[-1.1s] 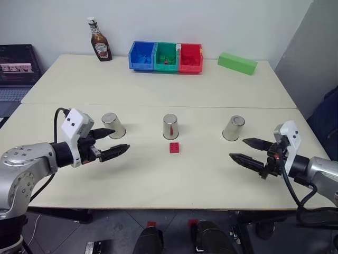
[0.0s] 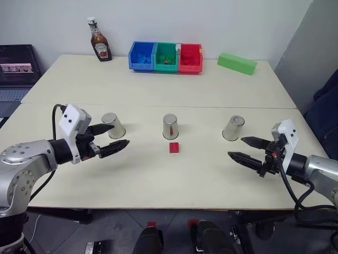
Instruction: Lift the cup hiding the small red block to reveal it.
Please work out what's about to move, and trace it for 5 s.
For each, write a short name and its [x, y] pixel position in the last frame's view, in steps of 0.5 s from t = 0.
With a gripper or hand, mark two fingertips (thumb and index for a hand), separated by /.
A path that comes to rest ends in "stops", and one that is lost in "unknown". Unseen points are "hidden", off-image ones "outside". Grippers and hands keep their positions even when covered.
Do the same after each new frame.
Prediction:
steel cup: [170, 127] [170, 127] [172, 130] [173, 139] [155, 114] [116, 125] [118, 125] [119, 125] [120, 125] [120, 123] [112, 124]
steel cup: [114, 125] [114, 125] [114, 125] [120, 128] [149, 134] [172, 122] [172, 125] stops
left gripper: [115, 126]/[129, 141] [115, 126]/[131, 141] [117, 124]/[131, 139] [118, 124]/[133, 139] [118, 124]/[133, 139] [118, 124]/[133, 139] [107, 123]/[124, 134] [98, 120]/[118, 128] [106, 114]/[126, 119] [110, 115]/[131, 119] [101, 116]/[122, 118]
right gripper: [241, 139]/[228, 153] [240, 139]/[227, 153] [241, 139]/[227, 153] [241, 140]/[227, 154] [240, 140]/[226, 154] [239, 140]/[226, 154] [228, 136]/[217, 153] [215, 132]/[207, 152] [212, 131]/[204, 155] [214, 129]/[205, 153] [215, 131]/[206, 153]
hand on the left: outside [248, 99]/[239, 98] [180, 136]/[162, 137] [181, 144]/[164, 144] [162, 114]/[150, 109] [125, 134]/[115, 115] outside outside outside outside outside
hand on the right: outside outside [227, 96]/[219, 95] [125, 106]/[108, 110] [144, 127]/[136, 127] [168, 115]/[162, 122] outside outside outside outside outside

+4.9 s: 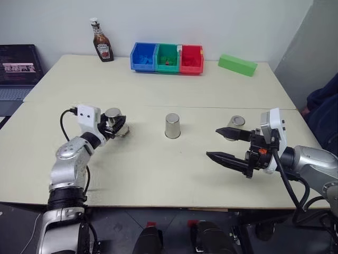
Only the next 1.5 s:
steel cup: [116, 122] [97, 132] [98, 136] [98, 137]
left gripper: [105, 114]/[126, 116] [84, 124]/[106, 125] [89, 127]/[113, 129] [79, 126]/[101, 137]
right gripper: [215, 131]/[206, 153] [214, 133]/[205, 156] [213, 135]/[204, 156] [218, 138]/[210, 159]

